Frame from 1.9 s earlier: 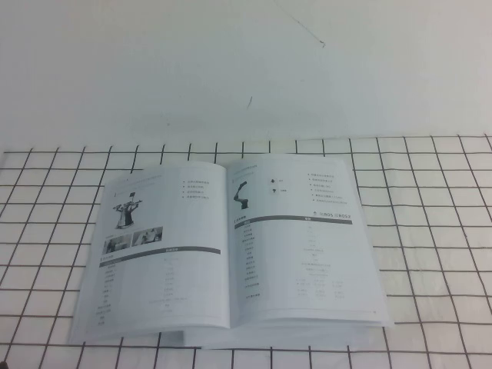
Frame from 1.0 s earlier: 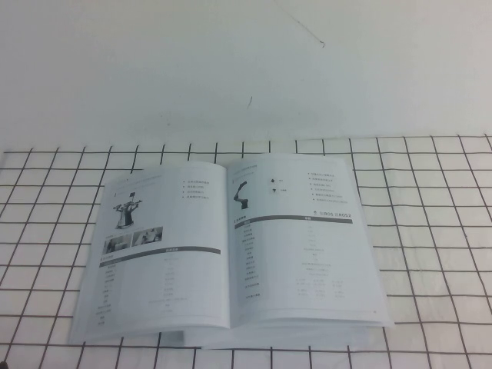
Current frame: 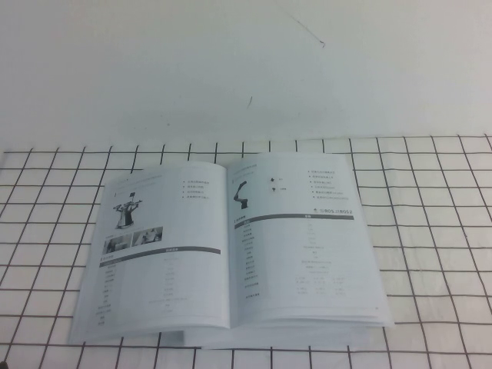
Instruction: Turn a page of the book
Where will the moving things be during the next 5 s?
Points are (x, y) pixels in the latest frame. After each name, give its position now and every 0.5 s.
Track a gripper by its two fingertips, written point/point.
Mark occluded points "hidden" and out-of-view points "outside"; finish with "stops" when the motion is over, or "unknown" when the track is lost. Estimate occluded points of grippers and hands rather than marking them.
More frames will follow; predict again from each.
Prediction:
robot's left gripper: outside outside outside outside outside outside (158, 209)/(158, 209) (184, 260)/(184, 260) (176, 275)/(176, 275) (178, 294)/(178, 294) (178, 293)/(178, 293)
robot's right gripper: outside outside outside outside outside outside outside (457, 254)/(457, 254) (405, 244)/(405, 244) (377, 254)/(391, 256) (364, 259)/(377, 264)

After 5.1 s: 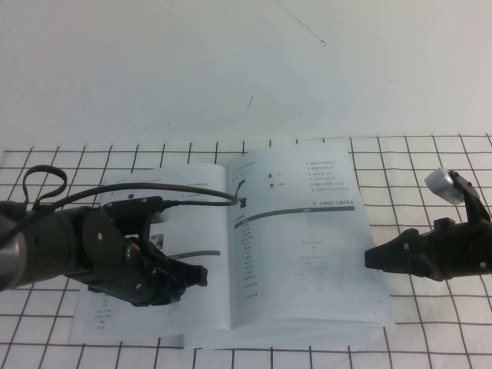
printed book page: (302, 232) (302, 228) (302, 223) (288, 204) (280, 200) (271, 197) (247, 195) (209, 203) (189, 221) (169, 239) (165, 243)
robot's left gripper: (178, 293)/(178, 293) (178, 293)/(178, 293) (178, 292)/(179, 292) (230, 256)/(230, 256) (332, 334)/(332, 334) (365, 325)/(365, 325) (289, 271)/(289, 271) (233, 281)/(233, 281) (225, 300)/(225, 300) (218, 311)/(218, 311) (229, 301)/(229, 301)
robot's right gripper: (365, 261)/(378, 265) (352, 245)/(360, 251) (343, 231)/(349, 239) (298, 196)/(303, 202) (288, 189)/(293, 194) (273, 188)/(278, 192) (269, 185)/(274, 185) (299, 207)/(303, 202) (314, 273)/(314, 273) (317, 276)/(317, 276) (321, 263)/(321, 263)

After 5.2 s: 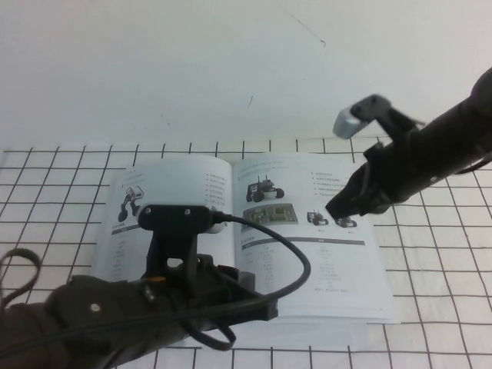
robot's left gripper: (251, 281)/(251, 281) (242, 283)/(242, 283) (84, 234)/(84, 234) (68, 239)/(68, 239) (74, 240)/(74, 240) (24, 250)/(24, 250) outside outside outside stops
robot's right gripper: (332, 211)/(332, 211) (473, 150)/(473, 150) outside outside outside outside outside outside outside outside outside

